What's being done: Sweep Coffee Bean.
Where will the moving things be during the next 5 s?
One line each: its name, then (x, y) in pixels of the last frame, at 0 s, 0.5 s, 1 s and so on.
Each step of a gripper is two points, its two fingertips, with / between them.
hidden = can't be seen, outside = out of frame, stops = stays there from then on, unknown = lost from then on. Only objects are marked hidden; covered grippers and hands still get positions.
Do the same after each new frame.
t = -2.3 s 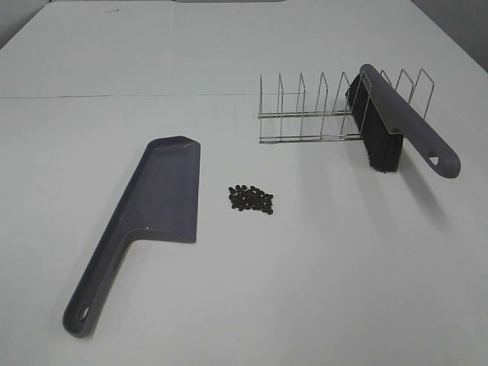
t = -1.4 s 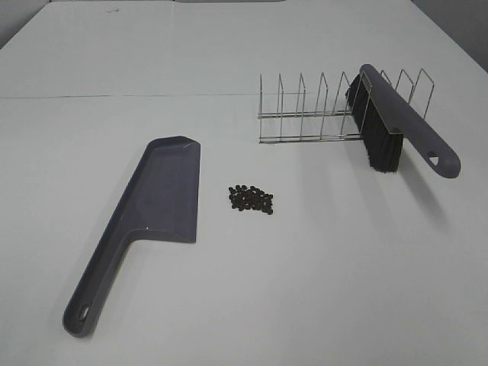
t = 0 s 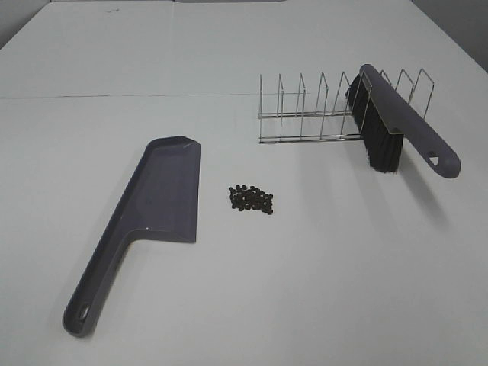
left gripper: outside outside outside outside outside (0, 250)/(4, 255) (18, 251)/(48, 255) (41, 252)/(103, 256) (57, 255)/(137, 260) (63, 259)/(140, 264) (71, 257)/(142, 261)

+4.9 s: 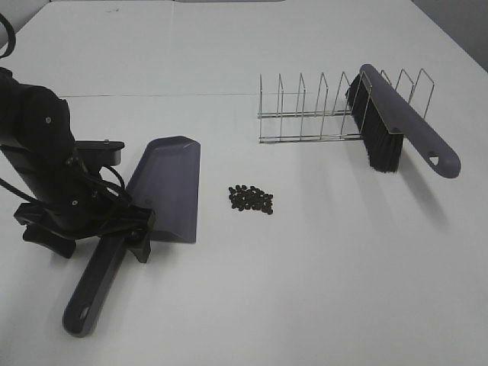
gray dustpan: (143, 219) (143, 219) (143, 219) (141, 219) (140, 220) (127, 222) (114, 200) (115, 201) (117, 201) stops
left gripper: (69, 257)/(144, 262) (75, 257)/(138, 261) (81, 256)/(131, 261) (92, 259)/(120, 262) (90, 260)/(117, 264) (72, 261)/(100, 266) (55, 241)/(85, 246) (55, 241)/(86, 246) (59, 242)/(90, 248) stops
right gripper: outside outside outside outside outside outside outside outside (433, 61)/(486, 65) (378, 104)/(437, 109) (370, 118)/(418, 120)

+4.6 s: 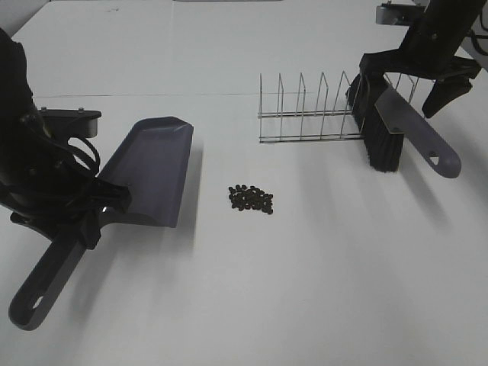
gray dustpan: (118, 202) (117, 204) (116, 207) (116, 207) (113, 204) (112, 203) (133, 225) (152, 235) (164, 236) stops
gray brush with black bristles: (395, 122) (393, 123) (391, 123) (393, 118) (407, 109) (432, 104) (449, 120) (438, 138) (411, 160) (382, 182) (299, 183)
left gripper: (60, 244)/(91, 249) (59, 245)/(90, 251) (57, 247)/(89, 253) (56, 247)/(88, 253) (54, 245)/(86, 250) (53, 245)/(86, 250) (77, 266)/(107, 271) (99, 277)/(127, 282) (112, 279)/(138, 284) stops
right gripper: (368, 113)/(427, 117) (371, 119)/(416, 121) (375, 126)/(404, 124) (378, 123)/(403, 120) (389, 117)/(419, 113) (412, 118)/(449, 113) (431, 136)/(470, 131) (422, 158)/(460, 153) (394, 181)/(428, 175) (363, 198)/(391, 193) (281, 203)/(307, 198)

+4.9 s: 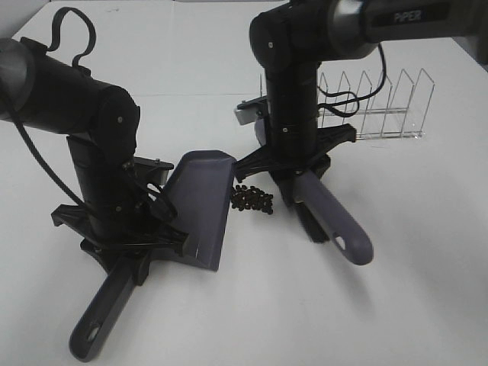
gray brush with black bristles: (307, 183) (252, 182) (221, 170) (263, 136) (367, 174) (392, 170) (400, 173) (390, 174) (374, 162) (355, 140) (344, 123)
pile of coffee beans: (251, 199) hidden hidden (171, 213) stops
right gripper: (288, 204)/(313, 199) (234, 196)/(263, 192) (203, 181)/(235, 176) (244, 149)/(275, 144) (346, 189)/(376, 183) (373, 187)/(403, 180) (382, 190)/(411, 183) (372, 191)/(400, 185) (358, 176)/(384, 172) (340, 148)/(365, 144) (330, 131)/(355, 128)

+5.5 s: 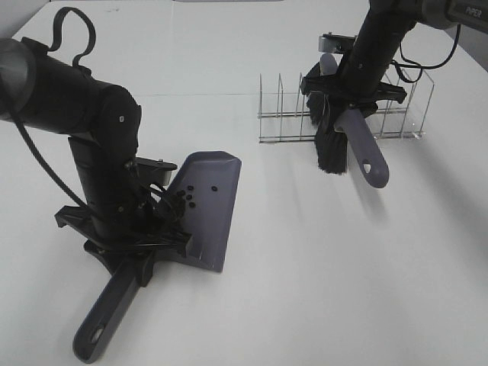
gray dustpan: (170, 237) (170, 237) (173, 235) (180, 220) (184, 209) stops
pile of coffee beans: (173, 213) (173, 213) (176, 211) (181, 200) (184, 192) stops
left gripper: (117, 281)/(143, 287) (117, 281)/(143, 287) (120, 277)/(147, 283) (129, 258)/(155, 265) (132, 244)/(162, 252) (127, 241)/(174, 253) (111, 223)/(167, 236) outside outside outside outside
right gripper: (328, 130)/(354, 127) (320, 112)/(359, 112) (328, 98)/(378, 100) (369, 98)/(427, 101) (418, 106)/(472, 110) (453, 129)/(486, 133) (467, 131)/(486, 137) (477, 121)/(486, 127) (485, 112)/(486, 118) outside outside

